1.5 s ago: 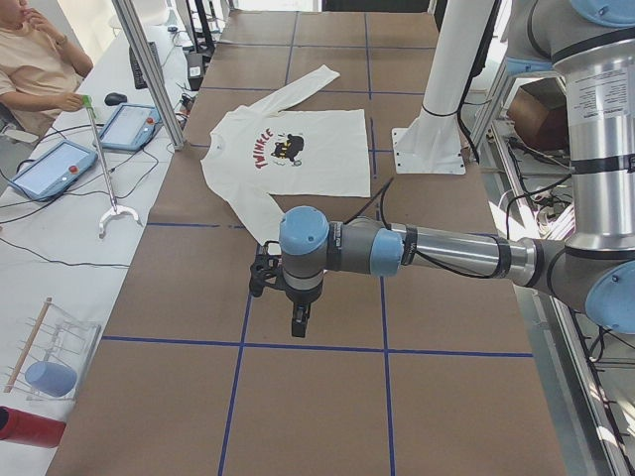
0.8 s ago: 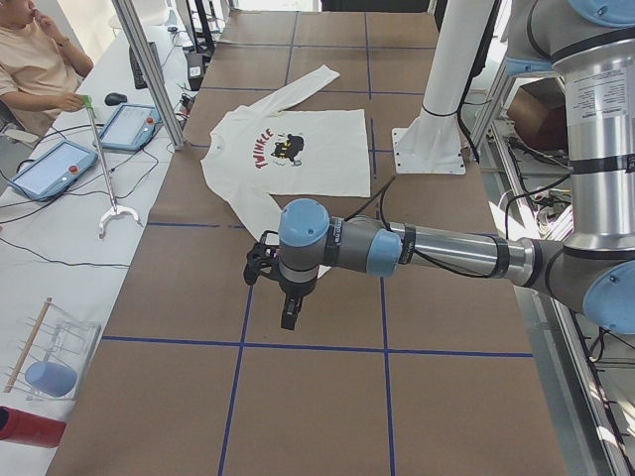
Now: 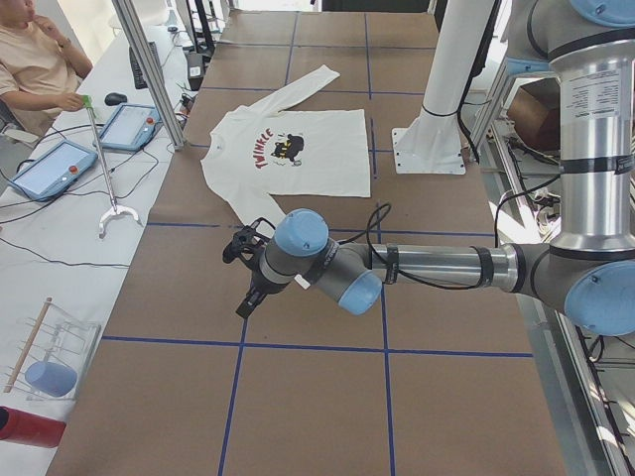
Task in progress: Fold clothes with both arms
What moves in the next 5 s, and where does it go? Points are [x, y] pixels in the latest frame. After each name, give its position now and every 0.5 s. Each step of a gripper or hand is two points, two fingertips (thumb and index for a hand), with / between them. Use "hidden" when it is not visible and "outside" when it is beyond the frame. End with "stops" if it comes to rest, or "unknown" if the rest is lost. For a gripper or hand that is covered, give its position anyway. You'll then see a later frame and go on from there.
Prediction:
hand on the right: [82, 96]/[85, 101] [93, 98]/[100, 100] [104, 100]/[114, 98] [112, 101]/[126, 97] stops
robot's right gripper: [311, 6]/outside [313, 25]/[313, 20] [317, 53]/[319, 49] [321, 65]/[322, 61] [324, 69]/[325, 65] [324, 69]/[324, 67] [322, 66]/[322, 66] [308, 66]/[308, 66] [276, 56]/[276, 56] [262, 81]/[262, 81] [259, 132]/[259, 132]

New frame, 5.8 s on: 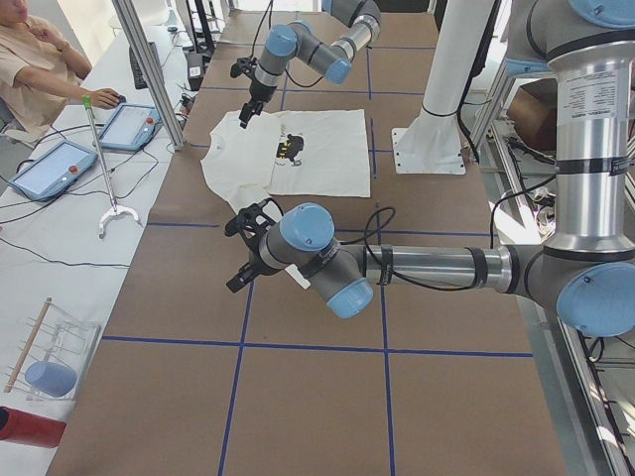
cream long-sleeve shirt: [278, 171] [278, 171] [278, 171] [278, 171] [278, 171] [278, 171] [278, 171] [278, 168] [278, 164] [279, 160] [281, 156]
hand on the left: [33, 33]/[27, 27] [31, 29]/[25, 23] [31, 27]/[26, 20] [35, 28]/[31, 21] [40, 29]/[37, 23] [41, 26]/[40, 16] [42, 22]/[42, 8] [42, 20]/[40, 4] [40, 20]/[35, 3] [41, 19]/[37, 2] [46, 17]/[44, 1]
hand on the right: [110, 102]/[124, 98] [109, 100]/[123, 97] [100, 90]/[113, 87] [74, 62]/[85, 58] [48, 33]/[56, 29] [40, 24]/[49, 17] [37, 20]/[47, 9] [35, 18]/[43, 4] [35, 19]/[37, 3] [36, 17]/[37, 2] [39, 15]/[43, 1]
robot's left gripper: [235, 284]/[262, 261] [253, 254]/[280, 234] [283, 255]/[306, 235] [306, 261]/[325, 243] [316, 269]/[333, 253] [321, 272]/[333, 261] [322, 272]/[329, 265] [309, 260]/[309, 259] [274, 219]/[274, 219] [252, 140]/[252, 140] [259, 91]/[259, 91]
robot's right gripper: [244, 128]/[257, 116] [250, 97]/[258, 84] [280, 53]/[280, 41] [301, 34]/[298, 27] [306, 28]/[303, 22] stops

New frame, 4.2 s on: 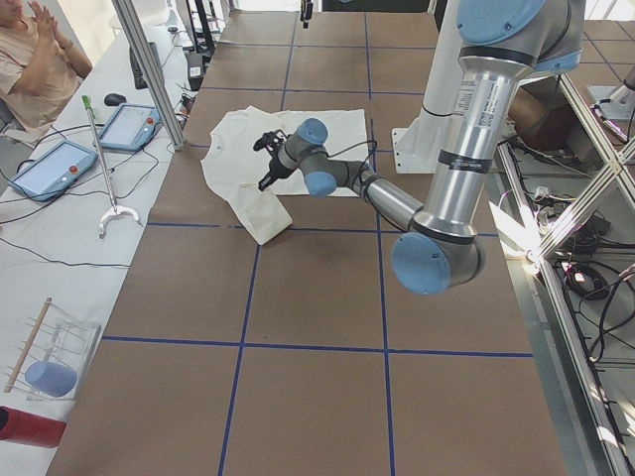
hand on the left: [39, 20]/[33, 3] [43, 18]/[40, 2] [48, 16]/[47, 1] [53, 14]/[55, 0] [59, 17]/[67, 3] [62, 19]/[70, 7] [51, 18]/[44, 12] stops
hand on the right: [35, 19]/[34, 3] [38, 16]/[40, 2] [41, 14]/[45, 1] [43, 11]/[51, 0] [48, 10]/[56, 0] [51, 10]/[59, 2] [43, 15]/[54, 10] stops
robot's left gripper: [261, 187]/[261, 187] [250, 109]/[250, 109] [267, 93]/[267, 93] [272, 98]/[273, 95] [274, 97]/[280, 83] [265, 103]/[277, 89] [253, 126]/[270, 116] [248, 139]/[267, 128] [255, 143]/[272, 129] stops
robot's right gripper: [305, 28]/[302, 22] [305, 28]/[303, 21] [305, 27]/[302, 20] [305, 27]/[302, 20] [304, 27]/[301, 20] [296, 29]/[294, 23] [286, 55]/[286, 45] [279, 85]/[280, 71] [271, 100]/[272, 86] [278, 112]/[278, 99] [284, 119]/[283, 105]

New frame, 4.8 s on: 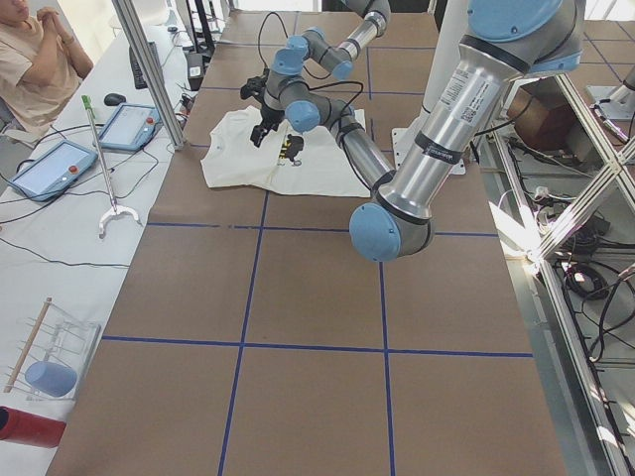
hand on the right: [41, 15]/[52, 9] [41, 15]/[52, 9] [41, 15]/[52, 9] [42, 15]/[53, 9] [43, 15]/[53, 8] [46, 15]/[54, 8] [46, 15]/[55, 8] [47, 16]/[56, 9] [47, 16]/[56, 9] [45, 16]/[47, 8] [43, 16]/[36, 7]
robot's left gripper: [257, 145]/[274, 131] [258, 148]/[274, 133] [258, 148]/[274, 133] [258, 148]/[275, 133] [258, 148]/[275, 133] [259, 149]/[275, 134] [266, 144]/[282, 129] [303, 152]/[311, 132] [347, 171]/[347, 152] [368, 187]/[365, 173] [368, 195]/[366, 182]
robot's right gripper: [282, 116]/[281, 103] [287, 123]/[285, 108] [286, 124]/[284, 109] [280, 116]/[278, 101] [279, 107]/[277, 92] [276, 99]/[277, 85] [294, 95]/[297, 85] [331, 89]/[337, 82] [351, 87]/[356, 83] stops

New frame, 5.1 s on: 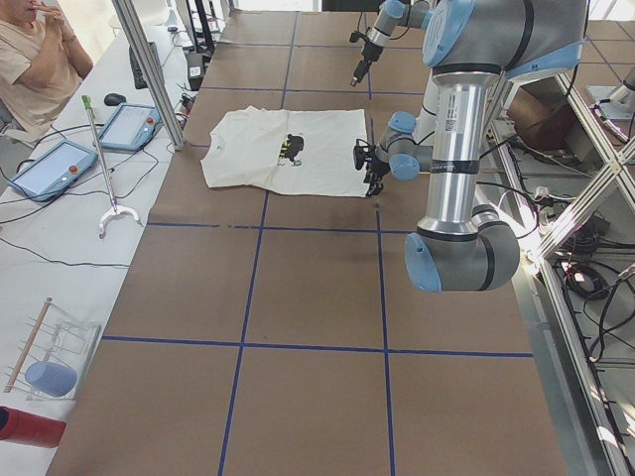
robot's left gripper: [367, 196]/[365, 183] [366, 197]/[364, 186] [366, 200]/[364, 189] [364, 193]/[364, 191] [363, 192]/[363, 191] [361, 188]/[361, 188] [360, 184]/[360, 184] [357, 181]/[357, 180] stops
robot's right gripper: [352, 86]/[358, 82] [352, 85]/[357, 82] [351, 85]/[357, 82] [351, 85]/[356, 82] [351, 86]/[357, 82] [350, 93]/[355, 89] [350, 100]/[354, 96] [355, 107]/[359, 102] [360, 110]/[363, 106] [362, 112]/[365, 108] [364, 113]/[365, 112]

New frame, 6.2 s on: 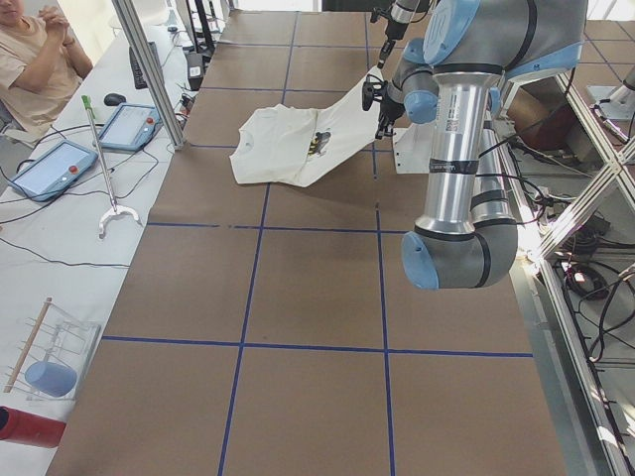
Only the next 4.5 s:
cream long-sleeve shirt: [307, 140] [302, 143] [297, 146] [294, 148] [291, 149] stops
hand on the left: [52, 17]/[44, 9] [45, 16]/[40, 6] [39, 16]/[36, 4] [40, 15]/[38, 3] [42, 15]/[40, 2] [41, 14]/[40, 1] [41, 13]/[40, 1] [41, 13]/[41, 1] [43, 14]/[42, 2] [51, 20]/[46, 8]
hand on the right: [46, 18]/[43, 11] [61, 27]/[65, 24] [76, 37]/[88, 37] [87, 48]/[97, 51] [94, 55]/[103, 59] [94, 55]/[103, 59] [94, 55]/[103, 59] [94, 55]/[103, 59] [91, 56]/[100, 60] [66, 56]/[75, 60]
robot's left gripper: [375, 141]/[375, 140] [367, 133]/[367, 133] [308, 138]/[309, 138] [274, 153]/[274, 153] [261, 167]/[261, 167] [255, 169]/[255, 169] [253, 173]/[253, 173] [253, 175]/[257, 166] [276, 177]/[286, 160] [306, 191]/[311, 173]
robot's right gripper: [378, 70]/[378, 70] [371, 62]/[371, 62] [335, 67]/[335, 67] [302, 78]/[302, 78] [283, 91]/[283, 91] [278, 90]/[278, 90] [278, 93]/[278, 93] [276, 95]/[281, 88] [280, 84]/[285, 73] [286, 77]/[290, 69]

